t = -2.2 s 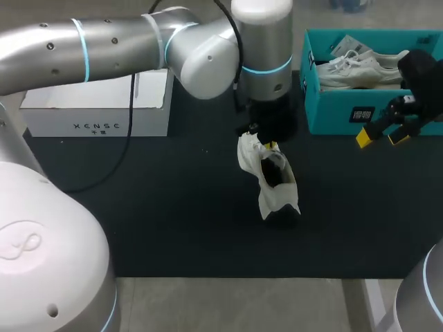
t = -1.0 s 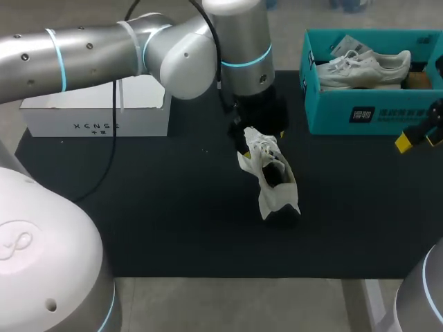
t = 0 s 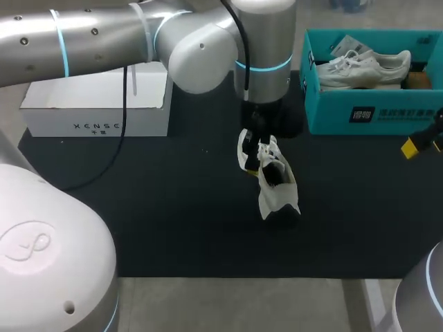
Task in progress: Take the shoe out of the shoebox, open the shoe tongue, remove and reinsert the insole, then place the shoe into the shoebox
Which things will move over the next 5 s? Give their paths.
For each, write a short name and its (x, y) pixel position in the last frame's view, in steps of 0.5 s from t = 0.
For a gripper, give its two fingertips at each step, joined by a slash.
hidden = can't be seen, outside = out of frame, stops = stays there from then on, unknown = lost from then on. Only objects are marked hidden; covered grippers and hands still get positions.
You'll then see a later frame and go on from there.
white sneaker with black logo: (269, 176) (269, 176) (269, 176) (268, 176) (268, 176) (267, 175) (266, 150) (266, 118) (263, 106) (238, 90) (194, 73)
robot's left gripper: (265, 145)/(255, 172) (264, 156)/(267, 184) (274, 178)/(279, 206) (281, 184)/(287, 211) (282, 195)/(285, 205) (284, 199)/(284, 201) (283, 178)/(283, 180) (284, 144)/(285, 147) (286, 139)/(287, 142) (264, 115)/(265, 118) (216, 89)/(217, 91)

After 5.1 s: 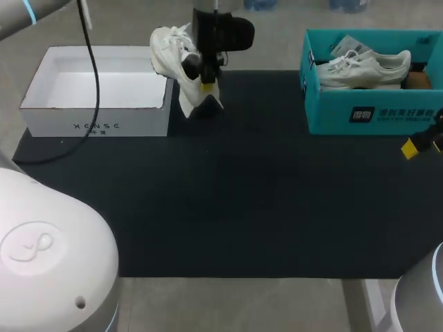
white sneaker with black logo: (186, 70) (155, 73) (124, 77) (110, 78) (109, 78) (109, 78) (106, 71) (98, 54) (85, 48) (90, 54) (89, 62)
robot's left gripper: (205, 87)/(206, 89) (153, 84)/(154, 86) (119, 86)/(119, 88) (117, 87)/(118, 89) (118, 87)/(118, 89) (118, 87)/(118, 89) (110, 84)/(110, 86) (74, 64)/(72, 66) (41, 55)/(39, 56) (35, 54)/(33, 55) (32, 55)/(29, 55)

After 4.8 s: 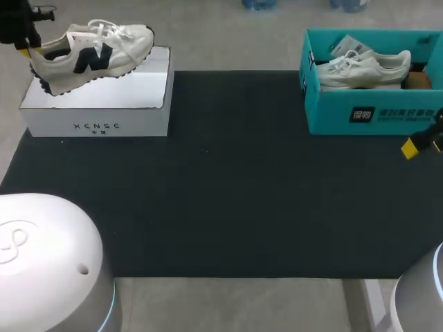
white sneaker with black logo: (91, 57) (87, 70) (92, 74) (97, 69) (98, 78) (97, 89) (96, 98) (95, 103) stops
robot's left gripper: (35, 55)/(33, 56) (27, 51)/(24, 51) (38, 53)/(36, 52) (46, 54)/(44, 54) (49, 59)/(46, 59) (49, 72)/(46, 71) (47, 87)/(45, 86) (51, 90)/(43, 88) (60, 75)/(33, 70) (57, 71)/(27, 65) (57, 72)/(27, 66)

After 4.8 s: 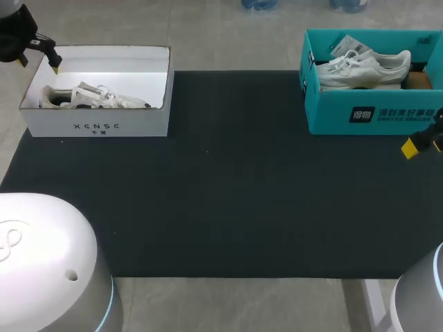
robot's right gripper: (406, 156)/(434, 149) (419, 153)/outside (430, 131)/outside (409, 101)/outside (407, 92)/outside (410, 89)/outside (426, 60)/outside (400, 50)/(431, 50) (395, 45)/(426, 46) (392, 59)/(421, 58) (395, 63)/(423, 61)

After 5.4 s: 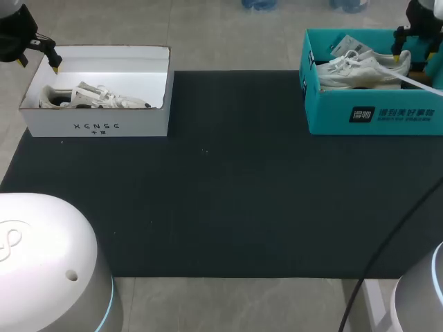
white sneaker: (364, 72) (364, 72) (364, 72) (365, 67) (369, 46) (368, 21) (365, 5) (366, 0) (350, 5) (311, 35) (271, 79)
robot's right gripper: (396, 61)/(424, 59) (393, 64)/(419, 62) (400, 63)/(408, 62) (406, 56)/(410, 55) (416, 35)/(420, 35) (418, 7)/(422, 6) outside outside outside (369, 16)/(373, 15) (327, 70)/(332, 69)

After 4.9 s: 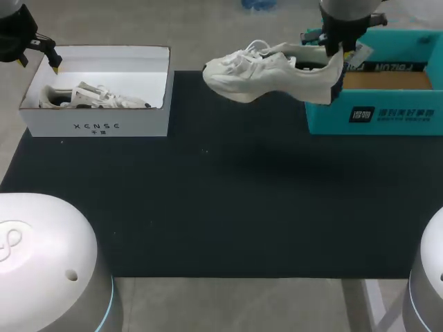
white sneaker: (276, 73) (250, 104) (250, 104) (244, 116) (233, 144) (229, 172) (229, 188) stops
robot's right gripper: (334, 58)/(339, 57) (309, 92)/(314, 91) (310, 92)/(314, 91) (305, 99)/(310, 98) (291, 134)/(295, 133) (284, 165)/(288, 164) (282, 176)/(286, 175) (281, 181)/(286, 179) (263, 160)/(291, 151) (267, 168)/(288, 147) (280, 177)/(282, 147)

